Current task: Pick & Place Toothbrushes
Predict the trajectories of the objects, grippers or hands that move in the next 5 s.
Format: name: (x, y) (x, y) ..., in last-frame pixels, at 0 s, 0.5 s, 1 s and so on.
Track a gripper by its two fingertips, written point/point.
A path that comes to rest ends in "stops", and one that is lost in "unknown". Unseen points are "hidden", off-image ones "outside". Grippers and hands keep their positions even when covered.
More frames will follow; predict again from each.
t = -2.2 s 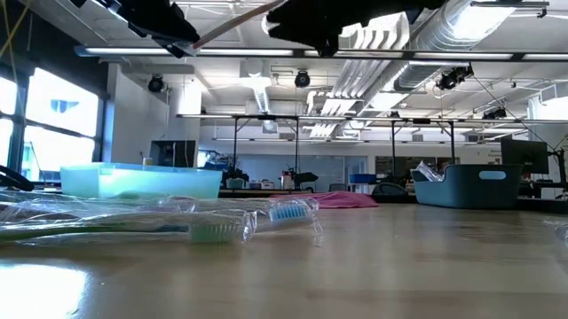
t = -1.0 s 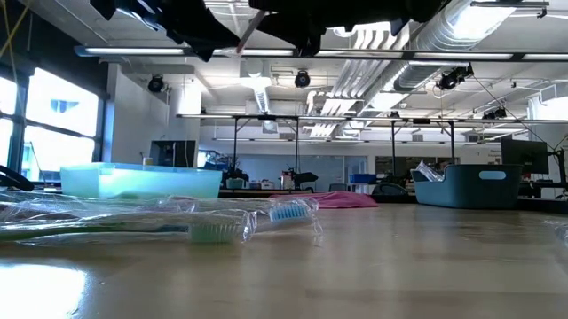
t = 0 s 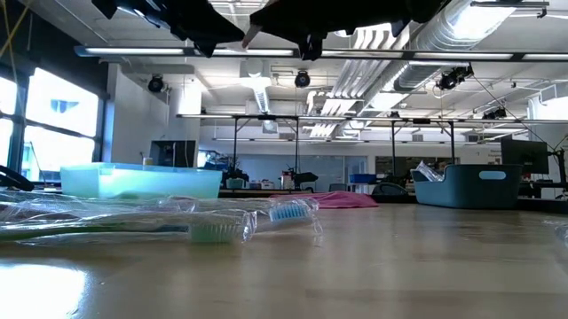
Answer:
wrapped orange and white toothbrush: (266, 13) (276, 23) (272, 39) (257, 52) (254, 55) (253, 57) (253, 62) (252, 66) (243, 72) (198, 58) (100, 24)
robot's left gripper: (242, 38)/(242, 38) (244, 47)/(238, 38) (253, 29)/(249, 16) (256, 37)/(253, 23) (271, 36)/(268, 22) (274, 39)/(271, 24) (272, 35)/(272, 33) (271, 37)/(271, 37) (266, 41)/(266, 41) (231, 33)/(231, 33) (169, 20)/(169, 20)
robot's right gripper: (254, 18)/(254, 20) (258, 37)/(259, 39) (255, 65)/(255, 66) (233, 85)/(233, 86) (233, 87)/(233, 88) (235, 92)/(235, 93) (235, 93)/(235, 94) (235, 92)/(235, 94) (254, 87)/(258, 99) (321, 74)/(321, 87) (315, 111)/(316, 118)

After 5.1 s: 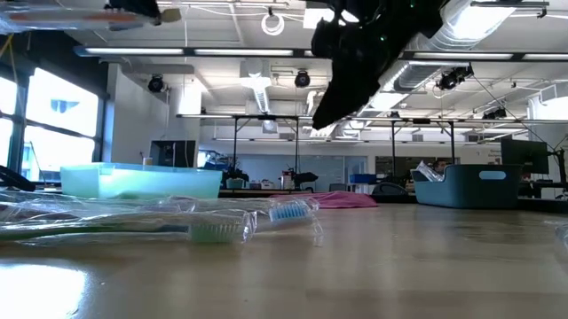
wrapped orange and white toothbrush: (80, 17) (34, 7) hidden hidden hidden hidden hidden hidden hidden hidden hidden
robot's left gripper: (160, 21)/(160, 20) outside outside outside outside outside outside outside outside (89, 58)/(89, 48) (125, 70)/(128, 65)
robot's right gripper: (316, 119)/(316, 126) (281, 107)/(284, 114) (270, 92)/(273, 100) (261, 108)/(266, 116) (251, 110)/(257, 118) (252, 111)/(257, 119) (252, 111)/(257, 119) (253, 113)/(258, 120) (254, 112)/(258, 120) (256, 116)/(259, 123) (260, 122)/(263, 129)

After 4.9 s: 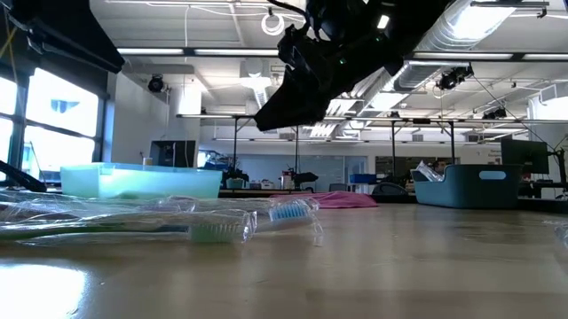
robot's left gripper: (121, 68)/(123, 62) (136, 81)/(142, 78) (137, 103)/(143, 102) (158, 104)/(163, 105) (156, 114)/(160, 114) (123, 123)/(118, 117) (52, 101)/(51, 101) (25, 137)/(25, 137) outside outside outside
robot's right gripper: (257, 118)/(260, 125) (278, 145)/(281, 150) (295, 167)/(299, 173) (285, 155)/(288, 162) (285, 155)/(287, 161) (285, 156)/(288, 162) (285, 156)/(288, 162) stops

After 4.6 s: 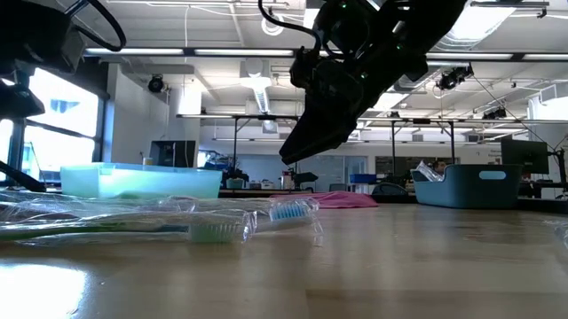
wrapped purple and white toothbrush: (80, 212) (80, 212) (76, 212) (73, 212) (73, 197) (77, 168) (81, 140) (130, 98) (196, 51) (254, 10) (253, 5)
robot's left gripper: outside outside outside outside outside outside outside (84, 121)/(80, 120) (194, 97)/(193, 96) (247, 43)/(246, 41) (252, 34)/(252, 32)
robot's right gripper: (282, 153)/(285, 159) (282, 153)/(285, 159) (282, 152)/(285, 159) (282, 152)/(285, 159) (282, 152)/(285, 159) (282, 152)/(285, 159) (281, 152)/(285, 159) (297, 129)/(301, 140) (338, 72)/(344, 90) (350, 3)/(353, 24) outside/(331, 2)

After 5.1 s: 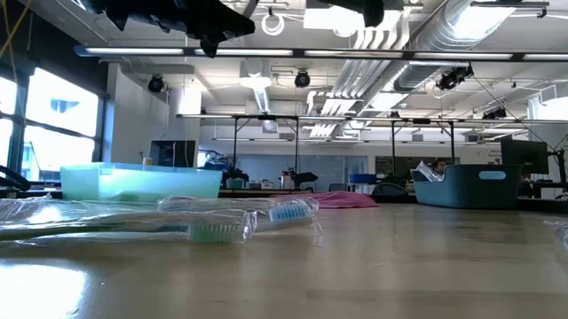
wrapped purple and white toothbrush: (253, 4) (254, 5) (261, 9) (269, 12) (270, 12) (271, 12) (272, 12) (272, 21) (277, 33) (280, 41) (281, 49)
robot's left gripper: (254, 30)/(253, 28) (252, 33)/(252, 32) (254, 47)/(254, 45) (256, 53)/(256, 51) (256, 53)/(256, 51) (255, 56)/(255, 54) (256, 55)/(255, 53) (262, 76)/(260, 71) (261, 84)/(259, 79) stops
robot's right gripper: outside outside outside outside outside outside outside outside outside (287, 6)/(287, 6) (287, 10)/(287, 11)

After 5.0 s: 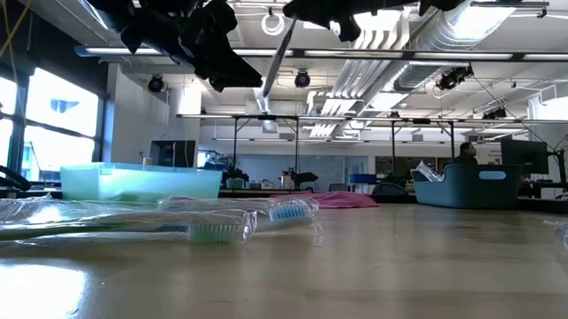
wrapped purple and white toothbrush: (281, 49) (295, 82) (336, 73) hidden hidden hidden hidden hidden hidden hidden hidden
robot's left gripper: (260, 84)/(259, 79) (252, 97)/(251, 91) (235, 113)/(233, 109) (198, 88)/(195, 83) (166, 87)/(161, 81) (166, 90)/(161, 84) (166, 90)/(161, 83) (166, 89)/(162, 82) (166, 89)/(163, 81) (167, 86)/(164, 78) (170, 91)/(168, 84)
robot's right gripper: (287, 10)/(287, 11) (291, 41)/(291, 41) (322, 36)/(322, 36) (371, 15)/(371, 16) (397, 31)/(397, 32) outside outside outside outside outside outside

